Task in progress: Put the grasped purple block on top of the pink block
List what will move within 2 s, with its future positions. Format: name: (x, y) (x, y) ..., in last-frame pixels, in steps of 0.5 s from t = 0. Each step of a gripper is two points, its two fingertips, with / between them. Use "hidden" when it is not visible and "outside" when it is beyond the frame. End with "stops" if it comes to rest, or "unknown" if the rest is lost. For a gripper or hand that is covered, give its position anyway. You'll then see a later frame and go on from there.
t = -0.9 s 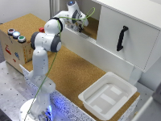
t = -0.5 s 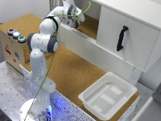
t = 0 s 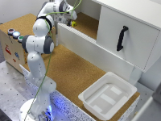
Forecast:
purple block: (69, 24) (60, 24) (53, 24) (49, 25) hidden
gripper: (70, 20)/(68, 20) (63, 20)/(60, 19) (55, 20)/(52, 20) (52, 21)/(48, 21) (49, 21)/(45, 22)

